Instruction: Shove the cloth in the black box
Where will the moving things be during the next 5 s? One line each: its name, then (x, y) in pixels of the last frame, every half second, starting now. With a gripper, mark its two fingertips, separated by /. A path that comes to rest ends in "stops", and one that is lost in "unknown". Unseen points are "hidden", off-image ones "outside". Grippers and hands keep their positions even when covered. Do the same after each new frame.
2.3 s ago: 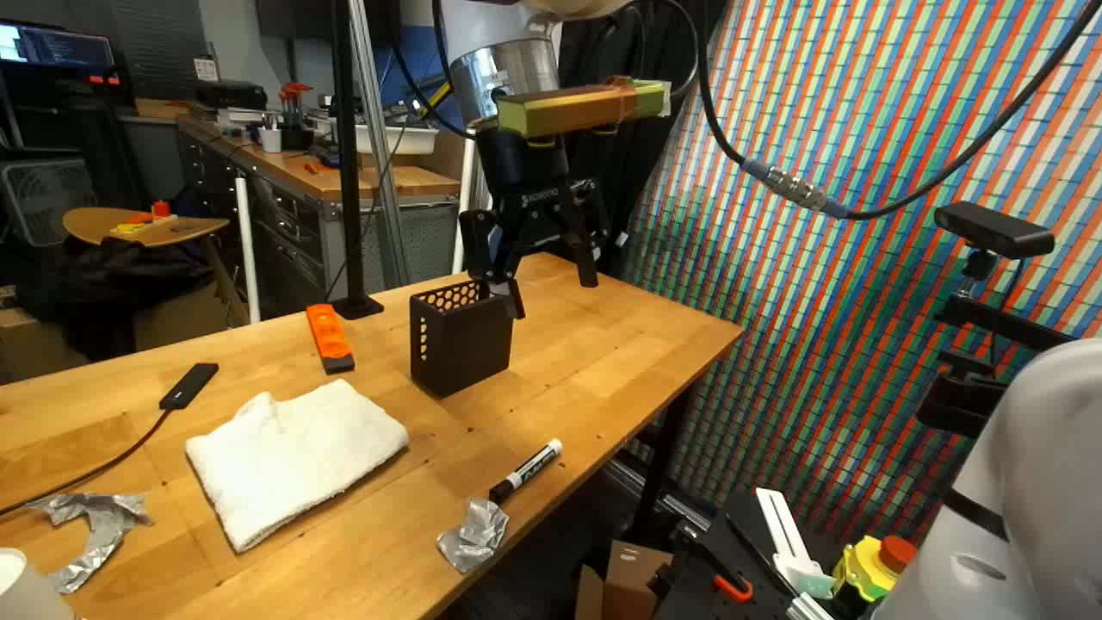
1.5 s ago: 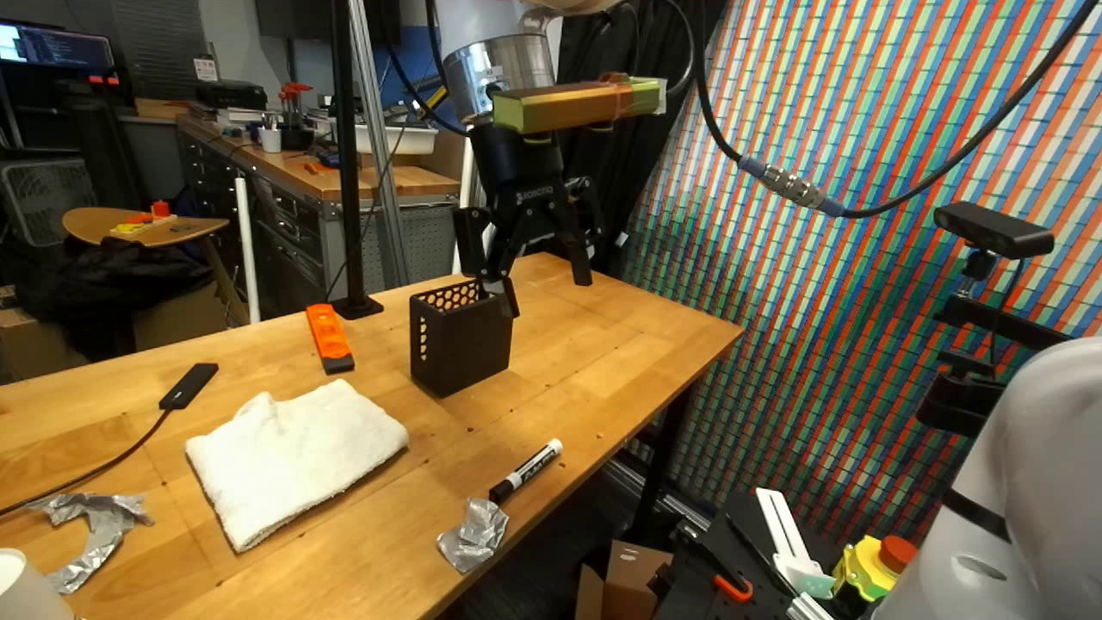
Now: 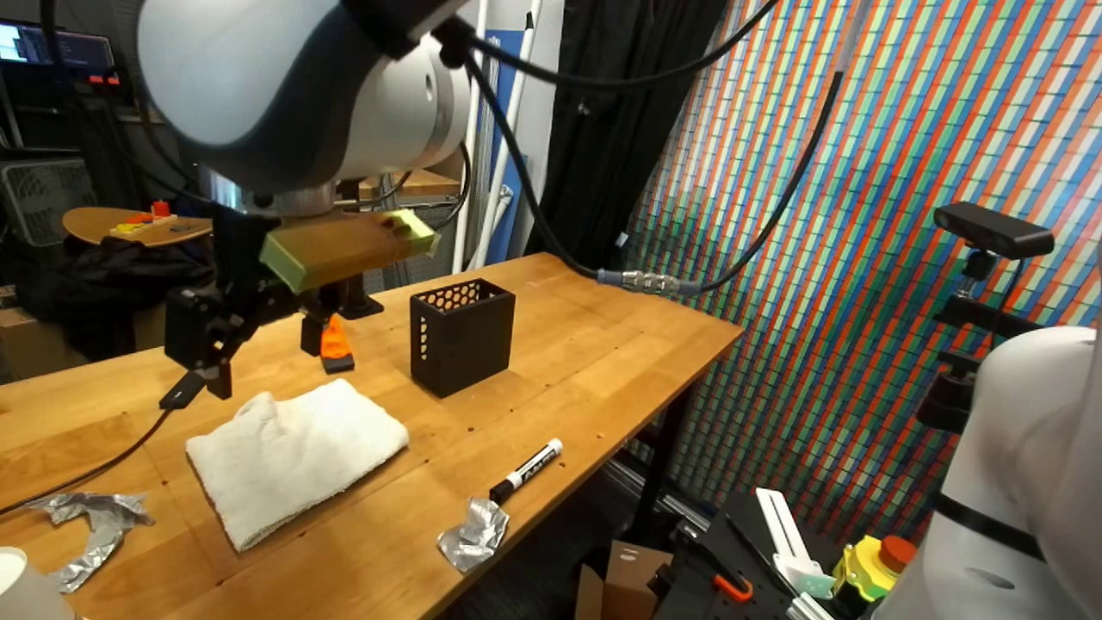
white cloth: (293, 456) (306, 457) (319, 458) (339, 423) (365, 364) (391, 305) (439, 274) (447, 301) (451, 303) stops
gripper: (308, 350)/(224, 389) (306, 389)/(250, 441) (336, 412)/(296, 460) (347, 432)/(327, 448) (351, 361)/(344, 364) (388, 266)/(380, 268) (442, 237)/(435, 239) (456, 283)/(450, 285) (463, 299)/(457, 302) (468, 327)/(463, 330) (480, 325)/(462, 334)

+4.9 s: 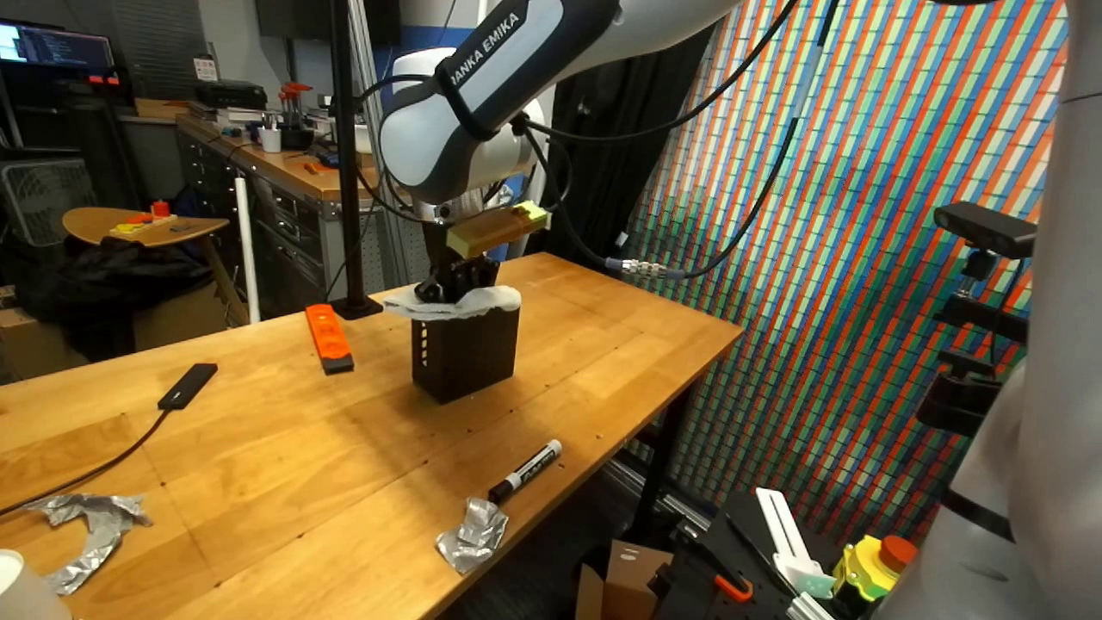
gripper: (474, 327)/(463, 334) (487, 308)/(450, 325) (491, 291)/(444, 310) (480, 300)/(457, 310) (468, 302)/(466, 303) (464, 320)/(462, 321) (465, 352)/(463, 353) (477, 344)/(469, 348) (483, 290)/(448, 303) (470, 280)/(419, 295) (434, 299)/(385, 319)

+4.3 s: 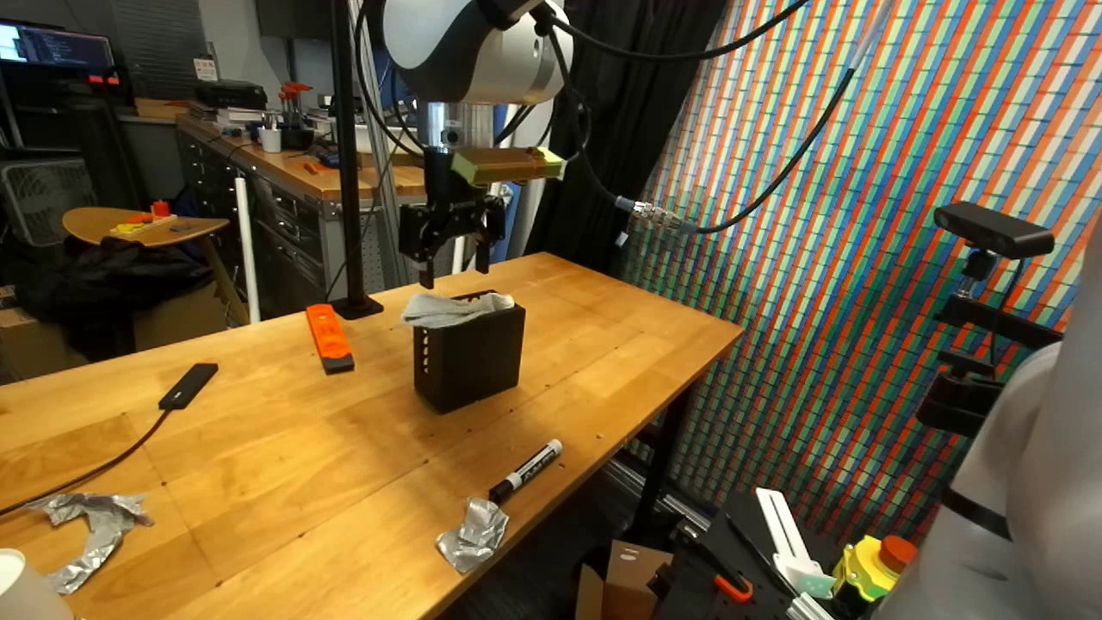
gripper: (481, 271)/(431, 286) (453, 295)/(404, 313) (414, 289)/(367, 318) (402, 279)/(369, 321) (420, 271)/(394, 315) (433, 290)/(416, 318) (429, 299)/(425, 306) (442, 290)/(438, 296) (472, 288)/(467, 293) (467, 318)/(462, 323) (459, 325)/(453, 330)

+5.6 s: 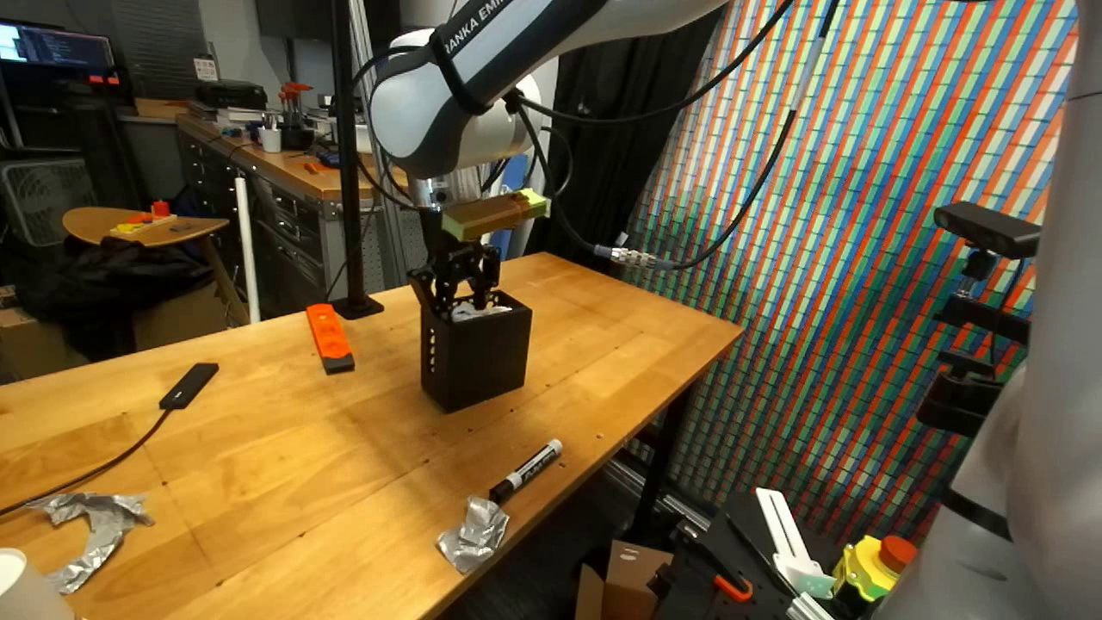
gripper: (481, 316)/(454, 330) (490, 288)/(443, 309) (481, 274)/(452, 286) (479, 298)/(478, 298) (468, 311)/(467, 311) (452, 306)/(452, 307) (445, 313)/(444, 313) (454, 301)/(454, 301) (476, 299)/(476, 299) (492, 295)/(492, 296) (483, 288)/(482, 288)

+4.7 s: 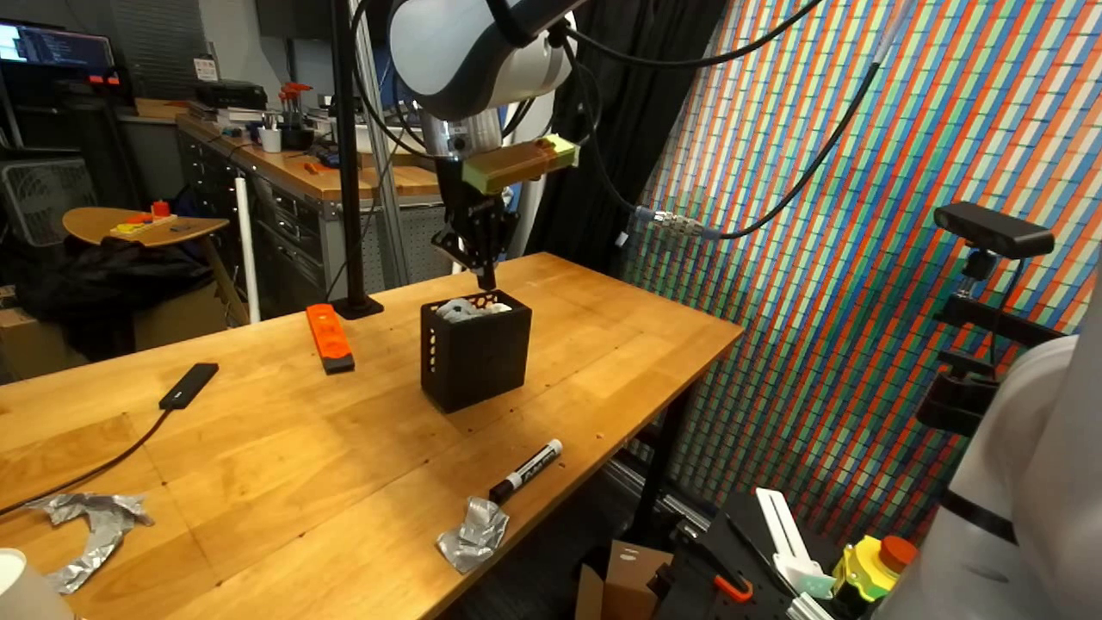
gripper: (489, 286)/(488, 286) (478, 295)/(477, 295) (455, 315)/(455, 316) (453, 326)/(453, 326) (456, 328)/(455, 329) (447, 336)/(447, 336) (458, 332)/(458, 332) (466, 327)/(465, 327) (472, 310)/(472, 311) (477, 303)/(476, 303) (493, 305)/(492, 305)

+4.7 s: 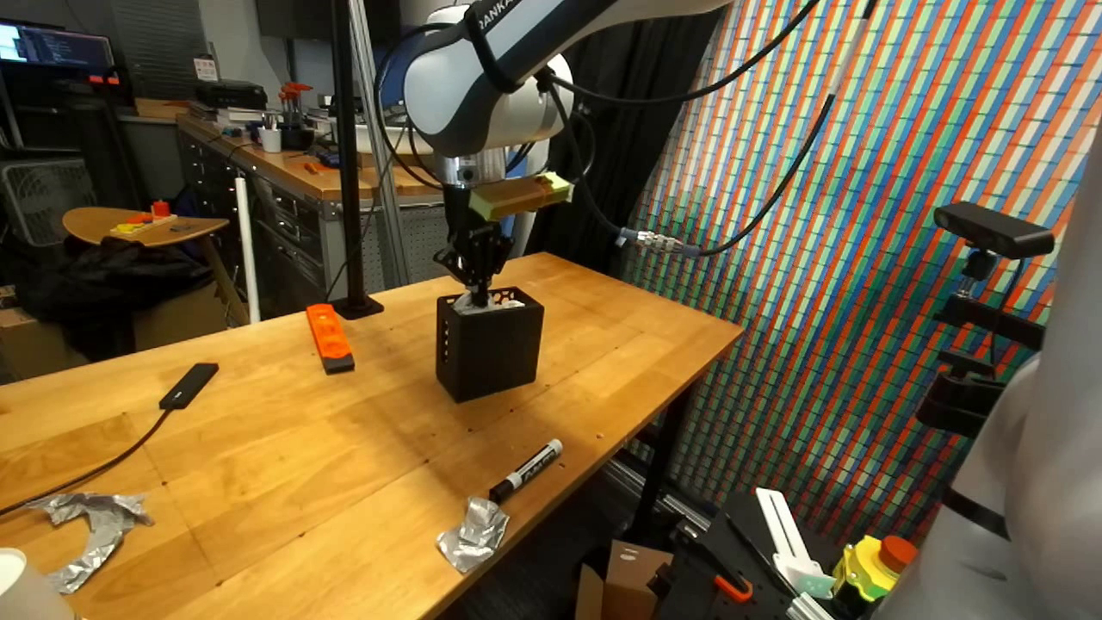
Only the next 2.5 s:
gripper: (481, 303)/(481, 303) (497, 314)/(497, 315) (500, 339)/(500, 339) (499, 359)/(499, 359) (500, 357)/(500, 357) (505, 323)/(505, 324)

